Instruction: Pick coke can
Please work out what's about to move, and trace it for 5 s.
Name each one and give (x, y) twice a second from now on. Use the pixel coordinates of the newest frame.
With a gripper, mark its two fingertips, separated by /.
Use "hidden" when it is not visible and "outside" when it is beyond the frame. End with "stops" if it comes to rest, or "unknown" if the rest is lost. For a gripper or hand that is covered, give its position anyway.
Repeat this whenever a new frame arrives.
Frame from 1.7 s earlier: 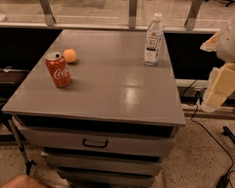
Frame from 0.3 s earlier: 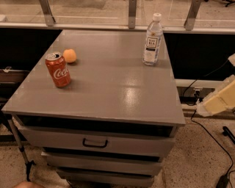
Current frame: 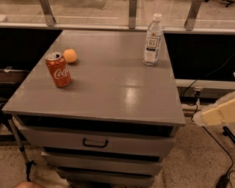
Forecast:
robot gripper with yellow fingers: (195, 119)/(234, 75) (177, 114)/(222, 72) (171, 113)/(218, 72) (154, 113)/(199, 73) (137, 109)/(180, 72) (119, 102)/(160, 68) (97, 91)/(138, 60) (74, 88)/(116, 55) (60, 87)/(102, 55) (50, 88)/(91, 57) (42, 85)/(83, 55)

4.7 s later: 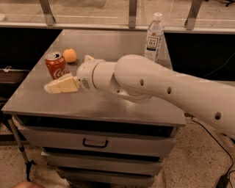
robot gripper with yellow fingers: (46, 88)/(87, 58) (40, 84)/(81, 54) (34, 79)/(75, 50) (30, 75)/(69, 48) (37, 66)/(57, 53) (31, 71)/(64, 49) (26, 75)/(69, 46) (28, 78)/(76, 46) (38, 78)/(83, 49) (45, 79)/(86, 52) (46, 73)/(76, 53)

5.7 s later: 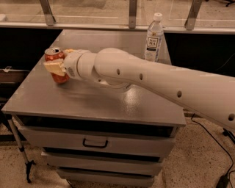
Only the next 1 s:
red coke can: (57, 65) (52, 59) (47, 51)
robot gripper with yellow fingers: (45, 65)/(65, 52) (40, 57)/(59, 46) (34, 50)/(55, 38)

